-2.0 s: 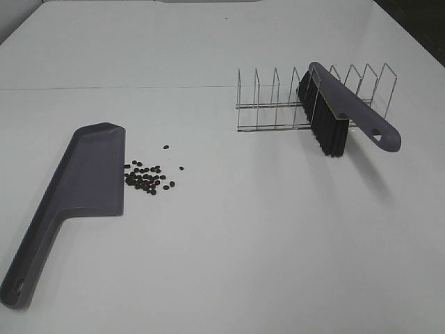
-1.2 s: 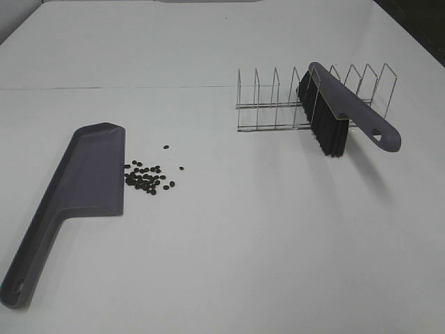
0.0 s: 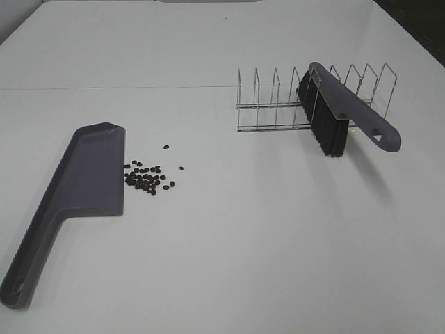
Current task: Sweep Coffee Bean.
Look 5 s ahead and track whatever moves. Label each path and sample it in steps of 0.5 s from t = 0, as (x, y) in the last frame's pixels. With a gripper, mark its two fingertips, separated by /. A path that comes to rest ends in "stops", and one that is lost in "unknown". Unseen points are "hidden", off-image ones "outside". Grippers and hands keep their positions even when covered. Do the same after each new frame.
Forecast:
left gripper: outside outside outside outside outside outside outside outside (0, 239)/(59, 233) (4, 253)/(63, 246) (22, 248)/(48, 246)

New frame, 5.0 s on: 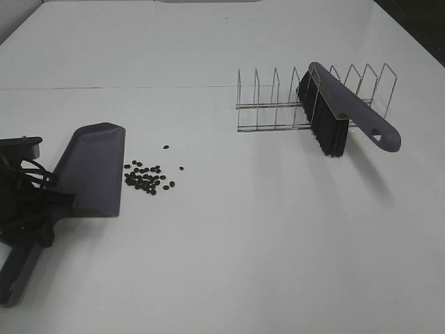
dark grey dustpan: (70, 198) (68, 196) (51, 177) (38, 172) (36, 175) stops
left gripper: (22, 248)/(48, 246) (22, 246)/(48, 244) (0, 229)/(18, 228) (0, 221)/(1, 220) stops
right gripper: outside outside outside outside outside outside outside (341, 39)/(390, 37) (326, 77)/(370, 75) (314, 103)/(352, 100) (318, 112)/(347, 108)

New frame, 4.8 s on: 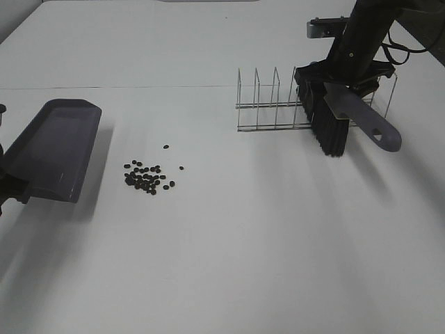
dark grey dustpan: (35, 176) (35, 177) (35, 177) (34, 177) (34, 177) (35, 177) (44, 178) (56, 181) (68, 184) (72, 188) (72, 189)
grey hand brush with black bristles: (341, 111) (341, 113) (356, 95) (371, 62) (386, 53) (397, 129) (352, 150) (307, 141) (272, 146) (230, 160) (193, 181)
left gripper: (0, 221)/(0, 221) (0, 221)/(0, 221) (0, 221)/(0, 221) (0, 220)/(0, 221) (0, 220)/(0, 221) (0, 220)/(0, 221) (0, 216)/(1, 220) (0, 212)/(11, 217) (0, 214)/(22, 221) (3, 226)/(24, 233) (4, 228)/(26, 235)
right gripper: (314, 111)/(350, 107) (325, 112)/(344, 109) (338, 94)/(357, 91) (350, 61)/(371, 58) (363, 52)/(387, 48) (373, 133)/(398, 129) (324, 146)/(346, 142) (281, 143)/(301, 138) (250, 149)/(268, 144) (207, 160)/(226, 155) (169, 176)/(190, 172)

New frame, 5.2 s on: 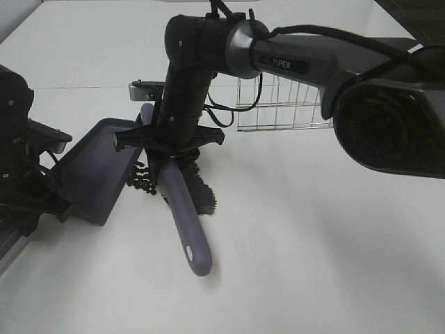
dark grey dustpan: (72, 190) (73, 191) (74, 191) (75, 192) (78, 188) (81, 181) (83, 175) (83, 171) (83, 170) (83, 171) (81, 174)
grey hand brush with black bristles: (178, 190) (126, 187) (104, 171) (115, 133) (160, 122) (222, 124) (284, 126) (340, 162) (375, 187) (382, 178) (353, 160)
left gripper: (5, 230)/(26, 237) (8, 232)/(31, 239) (11, 234)/(33, 240) (12, 235)/(34, 241) (16, 233)/(39, 237) (22, 229)/(46, 232) (28, 225)/(53, 227) (33, 223)/(58, 224) (34, 222)/(60, 223) (34, 222)/(59, 224) (31, 225)/(57, 226)
right gripper: (154, 182)/(175, 179) (105, 178)/(127, 172) (83, 166)/(106, 158) (100, 134)/(122, 125) (142, 122)/(164, 113) (197, 120)/(221, 112) (252, 118)/(278, 111) (307, 155)/(334, 149) (346, 181)/(372, 176) (359, 168)/(383, 165) (331, 154)/(353, 151)

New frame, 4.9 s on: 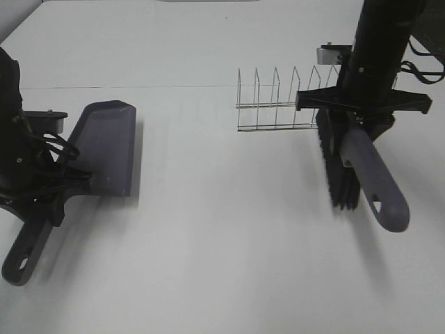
dark grey dustpan: (81, 173) (81, 174) (81, 176) (79, 180) (78, 182) (77, 185) (78, 185) (80, 185) (89, 166) (94, 153) (105, 160)
grey hand brush with black bristles: (357, 161) (340, 157) (324, 144) (312, 122) (314, 113) (311, 108) stops
left gripper: (31, 225)/(57, 226) (31, 225)/(57, 227) (30, 227)/(55, 228) (27, 230)/(53, 232) (26, 231)/(51, 233) (24, 233)/(49, 235) (24, 232)/(50, 234) (26, 233)/(52, 235) (40, 217)/(66, 218) (50, 203)/(76, 204) (63, 205)/(90, 206)
right gripper: (334, 154)/(357, 152) (321, 151)/(341, 149) (308, 141)/(327, 139) (298, 120)/(316, 118) (300, 111)/(318, 109) (281, 93)/(320, 91) (272, 55)/(327, 55) (296, 44)/(358, 43) (365, 126)/(425, 123) (429, 191)/(444, 189) (442, 191)/(444, 189)

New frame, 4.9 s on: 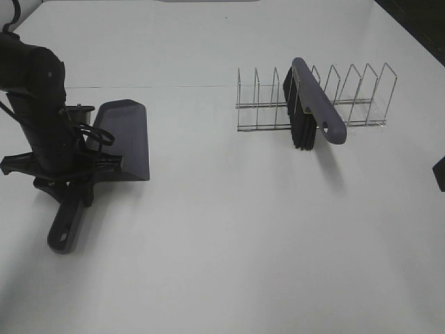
left gripper: (64, 205)/(88, 206) (56, 205)/(99, 205) (38, 202)/(74, 202) (16, 199)/(40, 197) (0, 196)/(15, 193) outside outside outside outside outside outside

